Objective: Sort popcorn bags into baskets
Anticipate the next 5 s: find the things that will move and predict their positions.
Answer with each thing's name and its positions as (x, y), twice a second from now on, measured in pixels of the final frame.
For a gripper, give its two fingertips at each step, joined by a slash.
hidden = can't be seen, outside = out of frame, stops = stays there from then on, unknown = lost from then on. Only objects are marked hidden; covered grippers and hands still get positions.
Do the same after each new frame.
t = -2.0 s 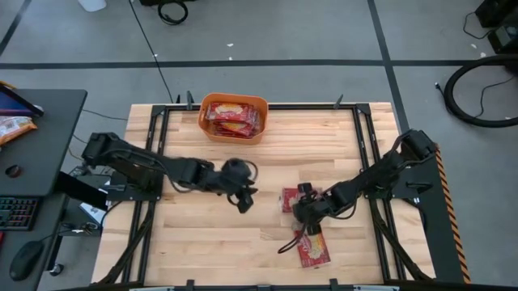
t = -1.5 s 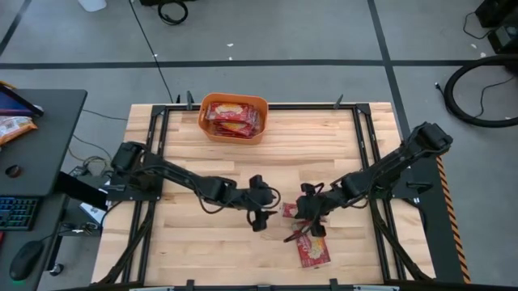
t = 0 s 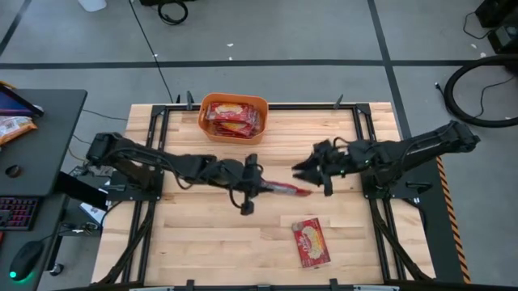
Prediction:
red popcorn bag: (287, 189) (265, 151) (239, 112) (229, 109) (226, 111) stops
red popcorn bag: (311, 243) (311, 243) (311, 243) (311, 243) (311, 243) (311, 243) (311, 243) (311, 243) (311, 243) (292, 220) (269, 186)
robot's left gripper: (275, 188)/(275, 189) (256, 151)/(256, 153) (238, 114)/(238, 115) (226, 107)/(226, 108) (218, 102)/(220, 109) (214, 100)/(219, 109) (232, 124)/(236, 131) (243, 137)/(245, 141) (245, 168)/(245, 172) (245, 173)/(245, 177) (244, 163)/(246, 168)
robot's right gripper: (293, 175)/(292, 169) (299, 158)/(299, 151) (297, 157)/(299, 149) (296, 146)/(299, 139) (291, 141)/(295, 136) (282, 151)/(286, 146) (291, 195)/(291, 186) (308, 227)/(304, 217) (317, 243)/(312, 233) (300, 225)/(298, 216) (271, 183)/(273, 176)

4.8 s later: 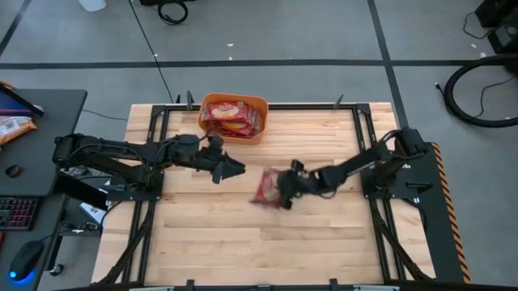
red popcorn bag: (270, 188) (268, 182) (266, 177) (265, 178) (261, 182) (265, 177) (256, 136) (239, 117) (225, 108) (227, 111) (230, 111)
robot's left gripper: (245, 167)/(246, 171) (244, 170)/(249, 175) (246, 179)/(253, 181) (247, 182)/(255, 183) (252, 185)/(259, 186) (257, 181)/(257, 181) (252, 145)/(253, 145) (235, 120)/(235, 120) (226, 115)/(227, 114) stops
robot's right gripper: (276, 189)/(278, 181) (275, 180)/(277, 173) (288, 183)/(289, 175) (283, 179)/(284, 172) (273, 184)/(274, 177) (277, 180)/(278, 172) (298, 152)/(302, 145) (295, 154)/(299, 148) (292, 154)/(295, 147) stops

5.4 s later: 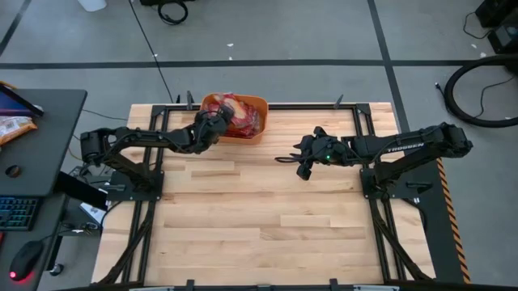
robot's left gripper: (229, 115)/(231, 113) (231, 118)/(236, 112) (229, 106)/(235, 106) (220, 119)/(224, 120) (199, 124)/(201, 126) (183, 130)/(185, 131) (184, 137)/(186, 138) (184, 134)/(185, 136) (185, 133)/(186, 136) (197, 144)/(199, 147) (197, 143)/(201, 149)
robot's right gripper: (290, 154)/(294, 147) (290, 154)/(293, 147) (296, 161)/(299, 155) (309, 165)/(312, 161) (321, 160)/(322, 157) (328, 156)/(328, 154) (324, 158)/(323, 156) (325, 153)/(325, 152) (324, 160)/(324, 156) (323, 169)/(322, 164) (323, 169)/(322, 164)

